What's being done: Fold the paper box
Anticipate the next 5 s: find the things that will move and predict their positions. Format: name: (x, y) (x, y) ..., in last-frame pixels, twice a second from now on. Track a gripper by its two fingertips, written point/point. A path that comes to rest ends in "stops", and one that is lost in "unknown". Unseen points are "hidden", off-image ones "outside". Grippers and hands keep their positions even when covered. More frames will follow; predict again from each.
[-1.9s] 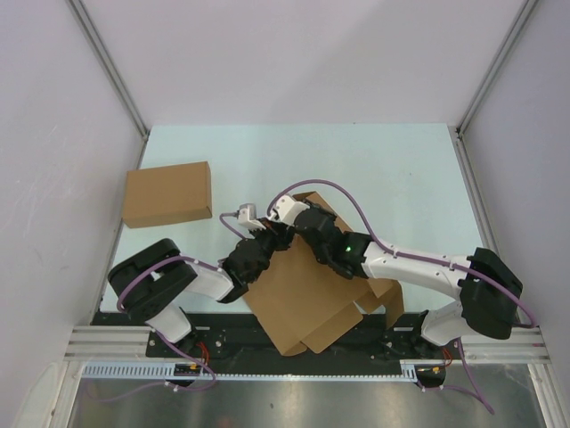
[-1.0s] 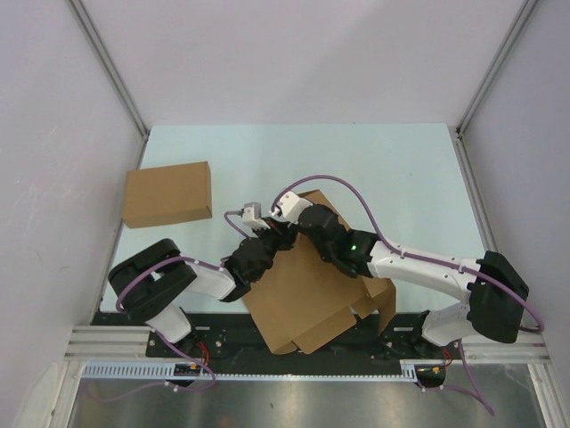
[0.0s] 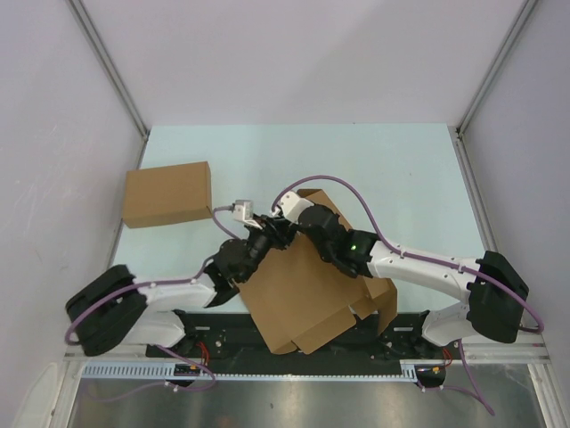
brown cardboard box with flaps: (313, 275) (313, 275) (312, 275) (312, 275) (312, 275) (312, 275) (312, 276) (314, 276) (320, 275) (328, 270) (330, 265)
robot's left gripper: (294, 215)/(300, 216) (260, 220)/(269, 219) (266, 195)/(273, 192) (295, 197)/(301, 196) (293, 216)/(299, 217) (296, 219)/(304, 221) (295, 206)/(312, 211) (307, 209)/(310, 211) (309, 211)/(309, 211) (302, 206)/(302, 206) (286, 205)/(286, 205)
robot's right gripper: (314, 209)/(315, 207) (314, 210)/(315, 208) (313, 210)/(314, 208) (313, 210)/(314, 209) (312, 210)/(313, 209) (310, 212)/(311, 211) (310, 212)/(311, 211) (309, 213)/(310, 211) (304, 217)/(310, 209) (304, 212)/(317, 199) (318, 188)/(339, 178)

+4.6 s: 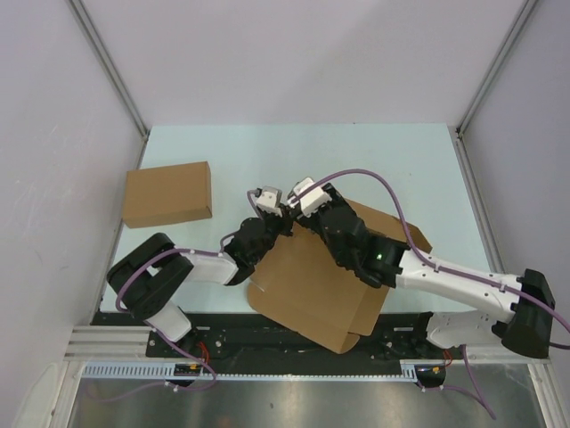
brown cardboard box with flaps: (330, 269) (330, 263) (330, 257) (330, 252) (330, 252) (331, 252) (332, 252) (333, 251) (341, 242) (340, 238) (334, 241)
robot's left gripper: (296, 205)/(296, 205) (284, 204)/(284, 204) (283, 204)/(286, 204) (278, 203)/(292, 205) (287, 202)/(287, 202) (289, 195)/(294, 196) (291, 195)/(295, 195) (291, 205)/(296, 205) (295, 202)/(296, 201) (290, 205)/(291, 205) (284, 208)/(284, 208)
robot's right gripper: (307, 203)/(324, 190) (321, 184)/(343, 176) (311, 183)/(330, 176) (311, 183)/(329, 176) (310, 183)/(328, 177) (310, 184)/(327, 178) (309, 185)/(327, 179) (309, 185)/(326, 179) (307, 189)/(324, 182) (308, 187)/(328, 180) (316, 181)/(337, 174)

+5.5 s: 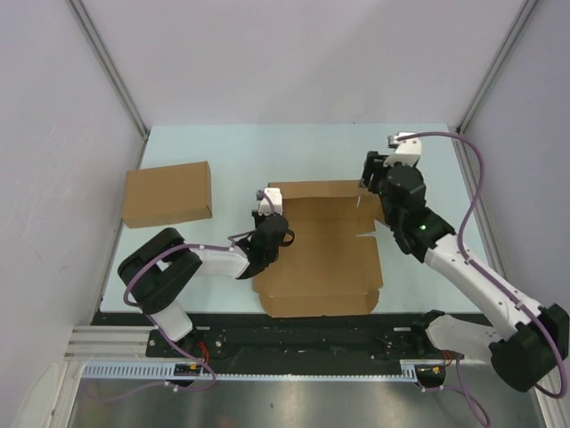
robot's right gripper: (366, 163)/(389, 163) (372, 198)/(393, 196) (370, 192)/(387, 189) (372, 180)/(383, 177) (369, 179)/(374, 178) (367, 180)/(371, 179) (363, 184)/(363, 184) (356, 185)/(356, 185) (369, 182)/(392, 187) (379, 218)/(397, 227) (385, 201)/(402, 209)

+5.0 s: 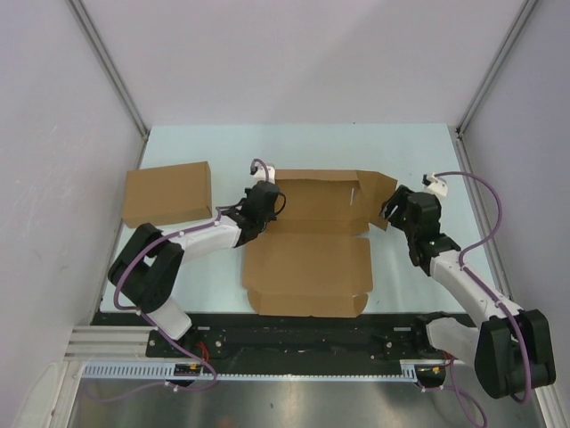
robot's right gripper: (385, 203)/(402, 212) (389, 200)/(392, 201) (373, 209)/(373, 209) (372, 212)/(384, 215) (364, 228)/(376, 231) (356, 237)/(368, 240) (360, 225)/(369, 228) (354, 225)/(356, 226) (343, 230)/(345, 230) (344, 218)/(360, 220) (405, 195)/(414, 202)

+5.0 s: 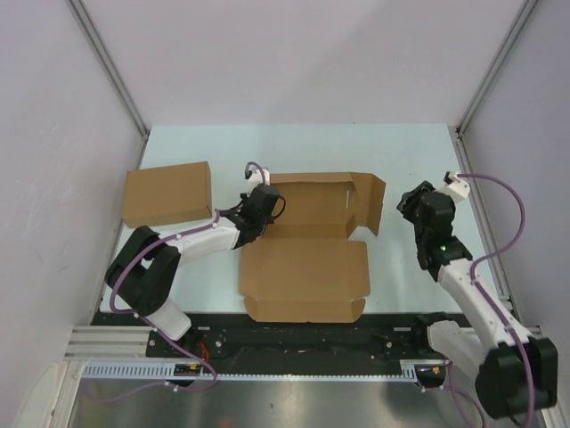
robot's right gripper: (404, 194)/(414, 201) (383, 188)/(391, 194) (363, 191)/(371, 195) (353, 195)/(361, 198) (350, 198)/(360, 199) (343, 203)/(355, 203) (339, 201)/(354, 201) (336, 197)/(350, 196) (336, 196)/(353, 194) (335, 182)/(351, 181) (334, 179)/(349, 178)

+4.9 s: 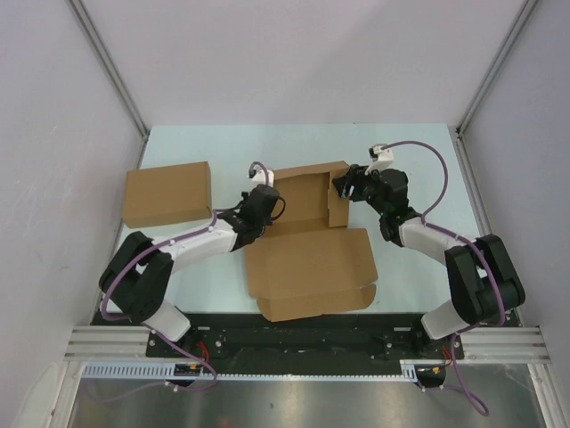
brown cardboard box with flaps: (310, 243) (316, 243) (311, 245) (310, 245) (310, 246) (309, 247) (309, 250) (308, 254) (308, 258) stops
robot's left gripper: (260, 210)/(260, 210) (266, 211)/(266, 211) (263, 213)/(263, 213) (264, 210)/(264, 210) (264, 209)/(264, 209) (263, 210)/(263, 210) (265, 210)/(265, 210) (263, 211)/(263, 211) (269, 212)/(269, 212) (269, 210)/(276, 212) (267, 205)/(285, 209)
robot's right gripper: (334, 179)/(348, 178) (336, 180)/(351, 178) (344, 181)/(347, 180) (340, 185)/(348, 184) (342, 188)/(349, 187) (347, 195)/(347, 195) (339, 210)/(348, 209) (347, 210)/(347, 210) (340, 220)/(356, 219) (342, 216)/(371, 215) (343, 201)/(373, 202)

